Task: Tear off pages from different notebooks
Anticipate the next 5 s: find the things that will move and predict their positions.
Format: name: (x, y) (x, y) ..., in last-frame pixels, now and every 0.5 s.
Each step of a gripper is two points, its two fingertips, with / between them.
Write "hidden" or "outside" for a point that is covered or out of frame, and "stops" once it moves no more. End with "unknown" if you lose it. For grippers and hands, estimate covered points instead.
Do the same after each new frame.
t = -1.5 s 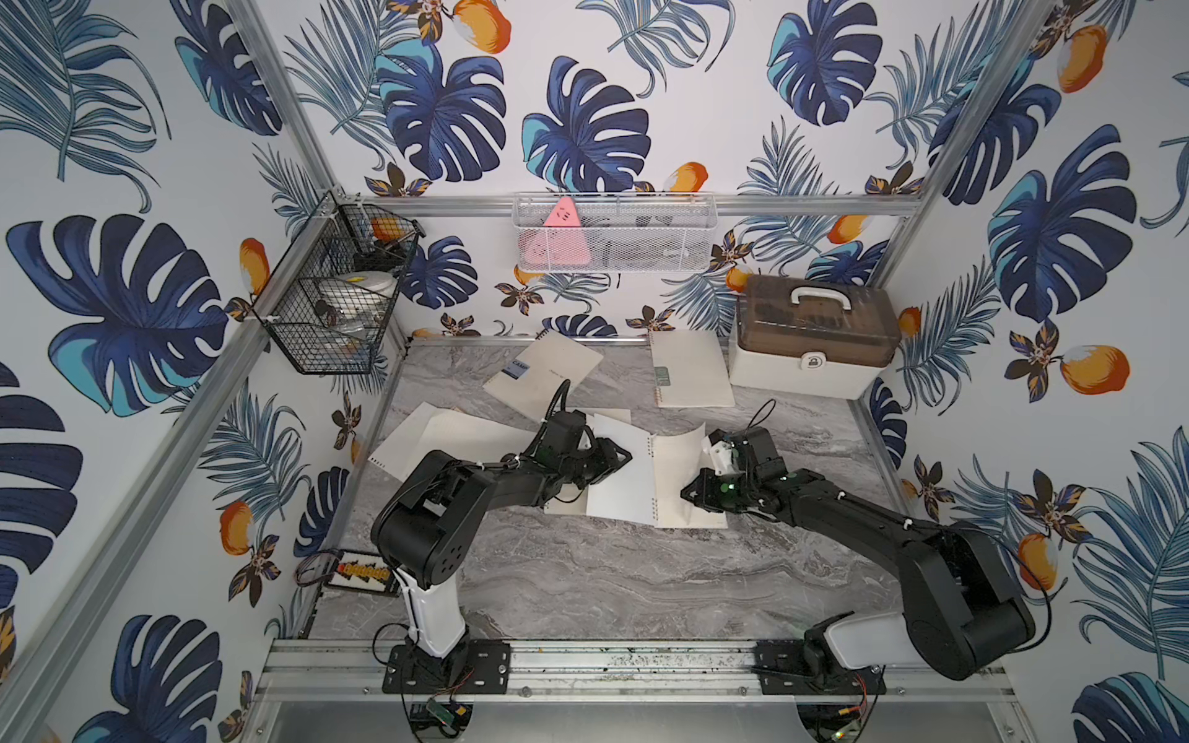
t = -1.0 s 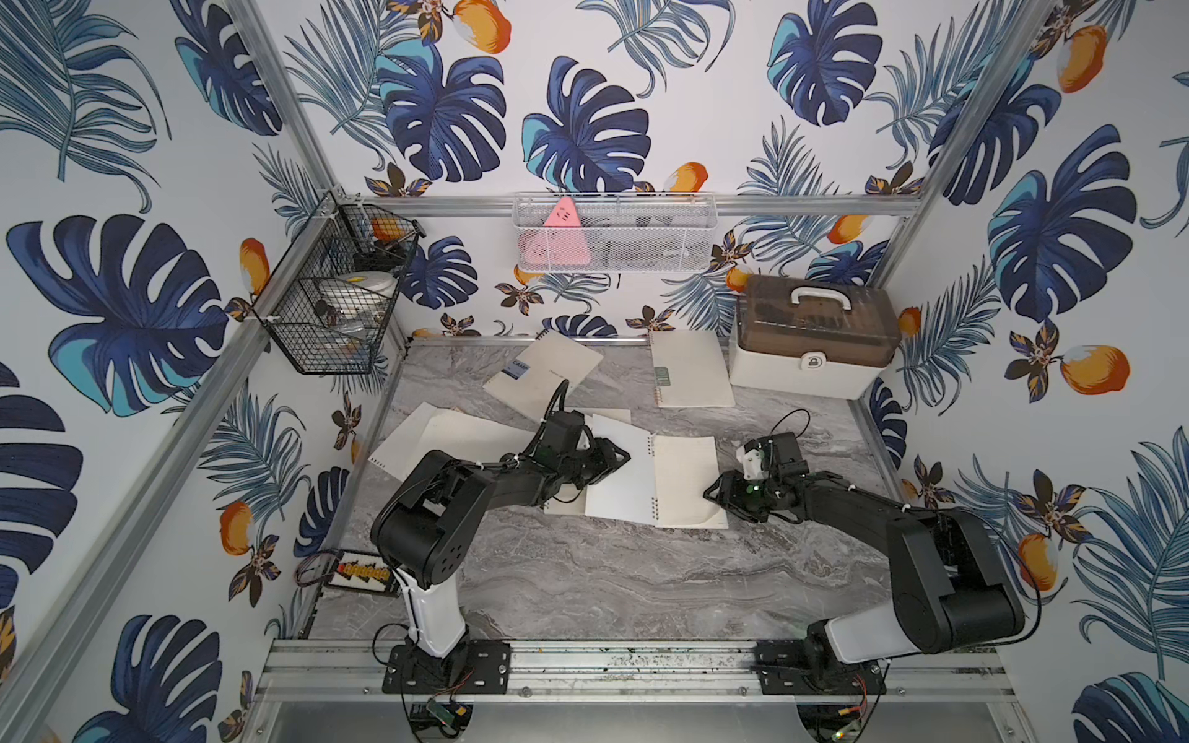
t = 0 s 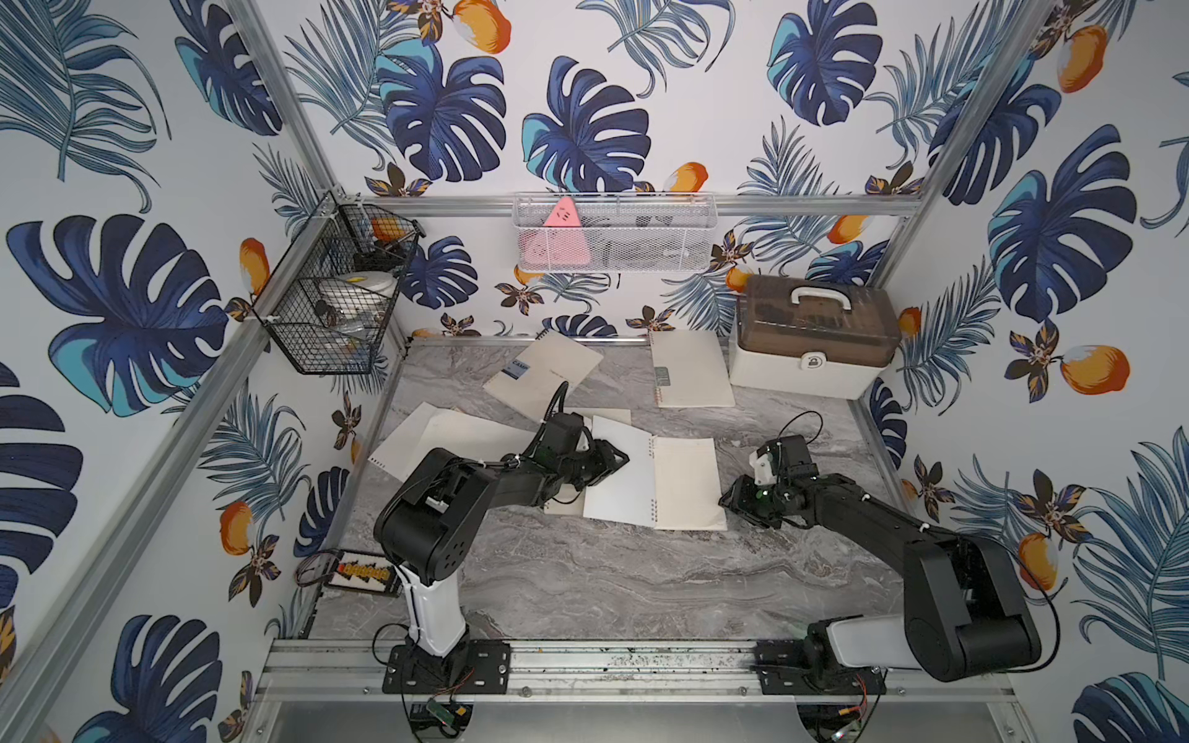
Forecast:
robot's right gripper: (720, 503)/(734, 510) (713, 511)/(726, 519) (717, 516)/(717, 516) (677, 512)/(677, 512) (693, 507)/(710, 514) (712, 511)/(727, 518) (714, 512)/(724, 517) (713, 510)/(721, 514) (705, 501)/(714, 507) (700, 478)/(708, 485) (693, 457)/(699, 463)

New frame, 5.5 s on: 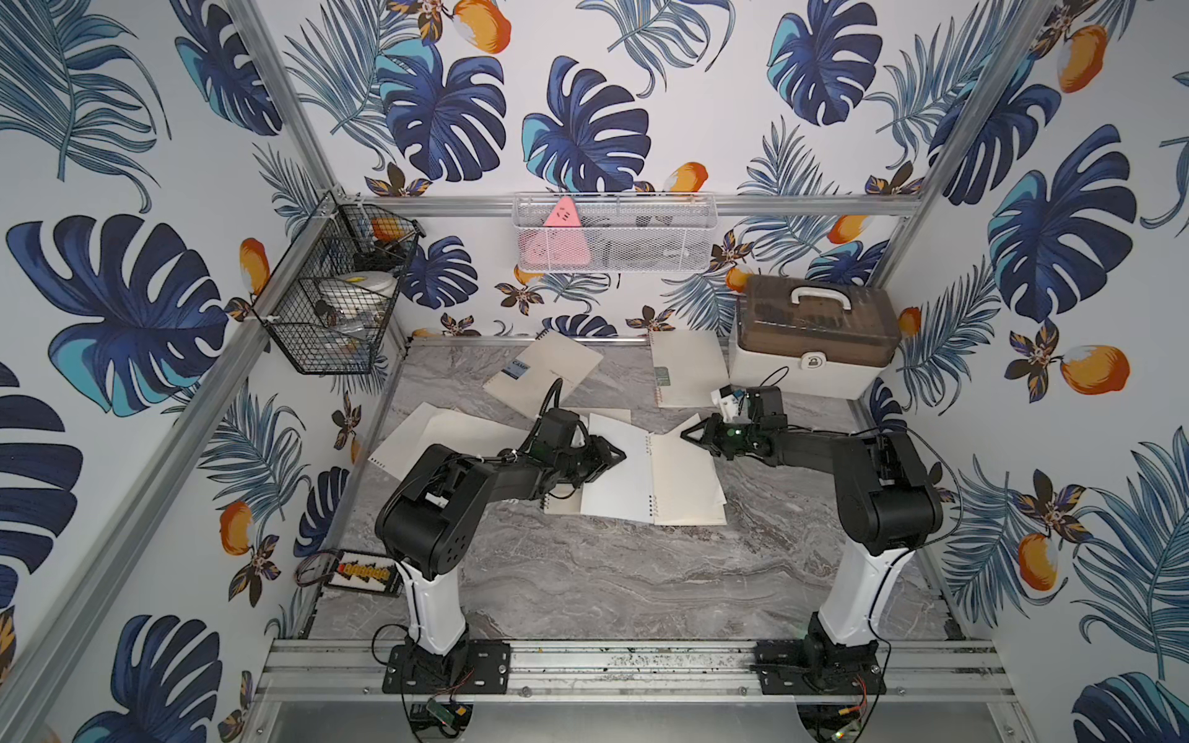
small spiral notebook: (650, 476) (650, 479) (650, 483) (649, 500) (650, 499) (638, 509) (642, 512) (651, 509) (652, 503) (647, 485) (650, 469)
small cream notebook page: (684, 470) (672, 466) (656, 489) (647, 509) (661, 502) (663, 505) (665, 504) (668, 503) (661, 496) (640, 510) (653, 524)
robot's left gripper: (613, 466)/(625, 455) (609, 471)/(621, 459) (604, 474)/(615, 460) (604, 472)/(614, 458) (608, 472)/(618, 458) (570, 479)/(598, 452) (574, 489)/(591, 472) (590, 479)/(597, 467) (597, 473)/(600, 469) (594, 460)/(595, 459) (590, 448)/(591, 447)
robot's right gripper: (681, 435)/(684, 437) (652, 446)/(652, 446) (630, 488)/(630, 488) (630, 523)/(630, 523) (650, 505)/(651, 505) (656, 486)/(657, 486) (659, 489)/(659, 489) (659, 491)/(659, 491) (657, 488)/(657, 488) (614, 513)/(614, 513) (636, 532)/(637, 532)

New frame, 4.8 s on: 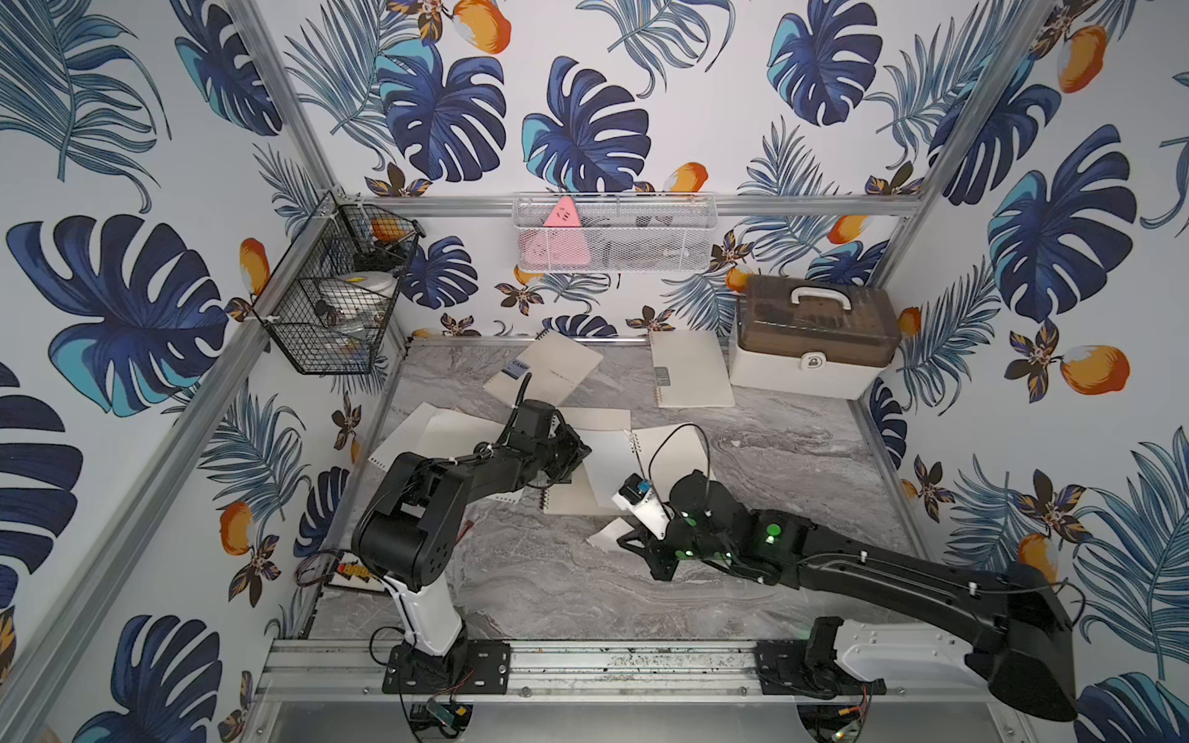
small spiral notebook: (641, 470) (664, 467) (681, 471) (681, 467) (680, 466) (680, 466) (680, 466) (700, 468) (784, 489) (802, 484) (819, 479)
small cream notebook page: (624, 529) (697, 515) (755, 501) (733, 484) (698, 465) (620, 430) (491, 443) (468, 451) stops
robot's left gripper: (589, 451)/(590, 449) (612, 431)/(616, 428) (667, 443)/(707, 425) (629, 422)/(665, 412) (631, 441)/(651, 447) (624, 427)/(625, 427) (455, 426)/(456, 425) (415, 449)/(442, 411) (428, 436)/(455, 398) (492, 435)/(525, 406) (492, 446)/(526, 419)
robot's right gripper: (620, 540)/(620, 540) (685, 469)/(685, 469) (760, 454)/(760, 454) (730, 449)/(730, 449) (682, 415)/(682, 415) (672, 406)/(677, 407) (636, 480)/(657, 477) (667, 504)/(680, 500) (752, 493)/(762, 497) (667, 420)/(692, 422) (645, 393)/(661, 392)

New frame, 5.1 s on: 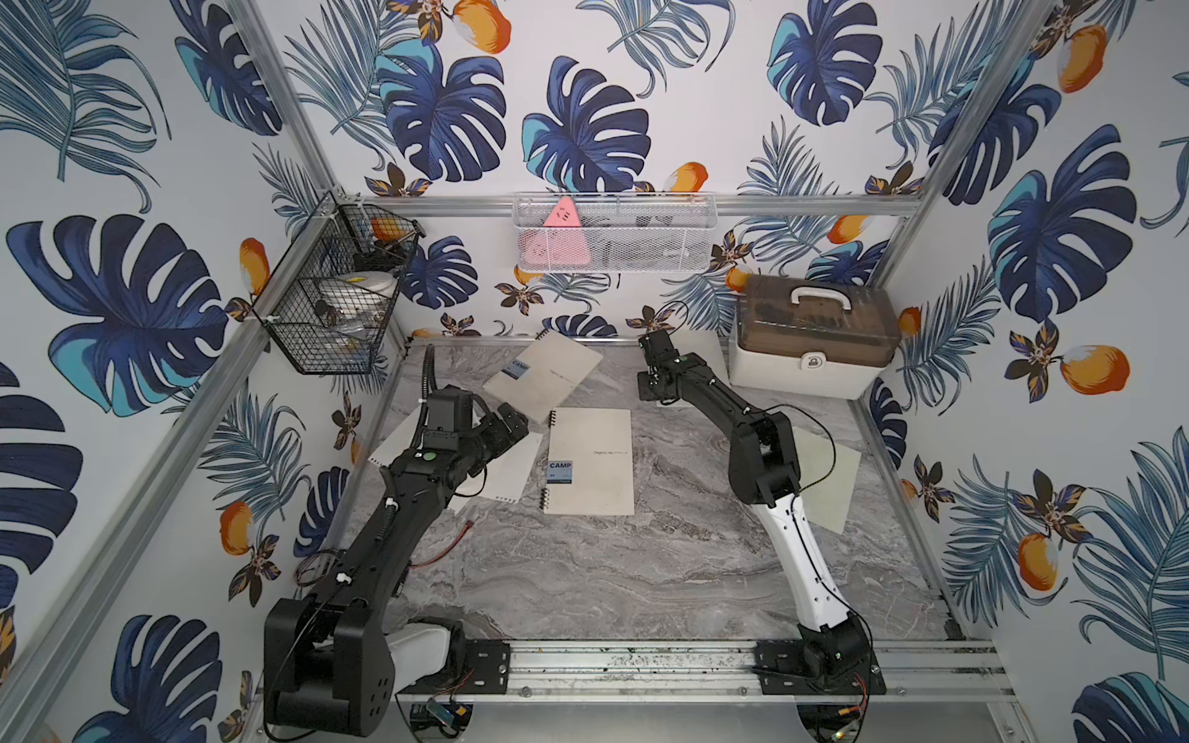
large cream notebook with green label: (691, 368) (700, 416) (706, 528) (705, 527) (695, 521) (690, 517) (690, 516) (691, 516) stops
robot's left gripper: (493, 447)/(527, 419) (505, 453)/(539, 426) (554, 465)/(592, 447) (611, 497)/(654, 492) (646, 507)/(689, 507) (636, 512)/(679, 513) (641, 515)/(683, 513) (641, 516)/(683, 514) (649, 513)/(689, 510) stops
robot's right gripper: (649, 391)/(658, 390) (660, 442)/(665, 442) (686, 461)/(710, 467) (740, 514)/(762, 525) (721, 501)/(738, 511) (720, 507)/(738, 516) (715, 488)/(730, 496) (721, 510)/(735, 518) (722, 507)/(737, 515) (731, 512)/(742, 518) (732, 503)/(743, 509)

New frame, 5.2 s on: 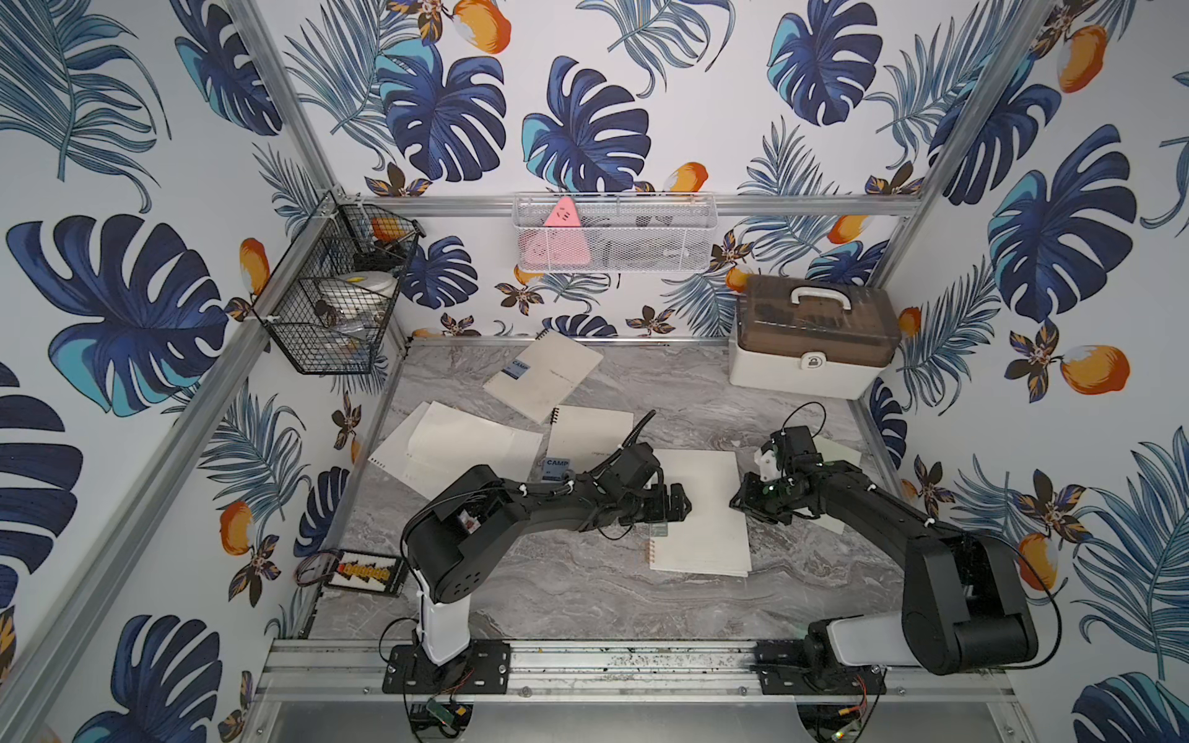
large cream notebook with green label: (699, 511) (690, 508) (682, 506) (661, 511) (650, 512) stops
robot's left gripper: (651, 513)/(691, 509) (641, 516)/(681, 508) (616, 505)/(650, 489) (585, 468)/(608, 444) (582, 467)/(602, 447) (577, 478)/(599, 459) (578, 482)/(599, 463) stops
robot's right gripper: (730, 505)/(741, 510) (707, 477)/(716, 488) (669, 464)/(676, 472) (611, 495)/(621, 496) (688, 477)/(710, 483) (712, 511)/(731, 517) stops

